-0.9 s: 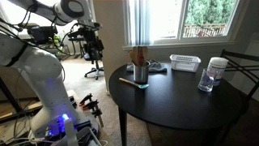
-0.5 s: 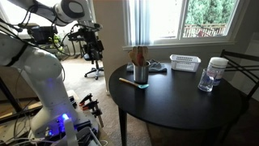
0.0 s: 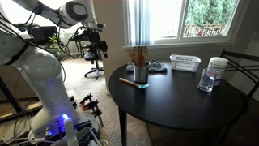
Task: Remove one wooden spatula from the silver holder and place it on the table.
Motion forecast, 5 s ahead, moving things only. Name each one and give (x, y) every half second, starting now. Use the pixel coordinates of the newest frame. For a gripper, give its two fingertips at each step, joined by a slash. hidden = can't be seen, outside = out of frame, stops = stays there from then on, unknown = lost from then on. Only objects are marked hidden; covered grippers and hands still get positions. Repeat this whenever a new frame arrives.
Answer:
gripper: (106, 58)/(98, 59) (122, 59)/(115, 59) (130, 61)/(123, 60) (135, 57)/(128, 56) (127, 57)/(120, 55) (127, 53)/(120, 52) (134, 54)/(127, 54) (137, 56)/(130, 55) (137, 55)/(130, 54) (136, 56)/(133, 55) (135, 54)/(135, 54)

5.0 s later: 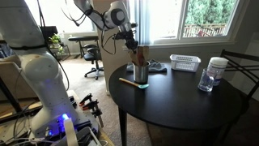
wooden spatula: (138, 62) (136, 58) (136, 53) (137, 49) (140, 49) (141, 61) (144, 69) (149, 72) (154, 75) (160, 78) (167, 90)
gripper: (135, 54)/(135, 54) (133, 46)/(132, 46) (133, 42)/(132, 42) (133, 38)/(132, 38) (136, 37)/(136, 37) (135, 48)/(135, 49) (139, 58)/(139, 58) (145, 62)/(145, 62) (149, 65)/(149, 65) (153, 68)/(152, 68) (153, 72)/(151, 70)

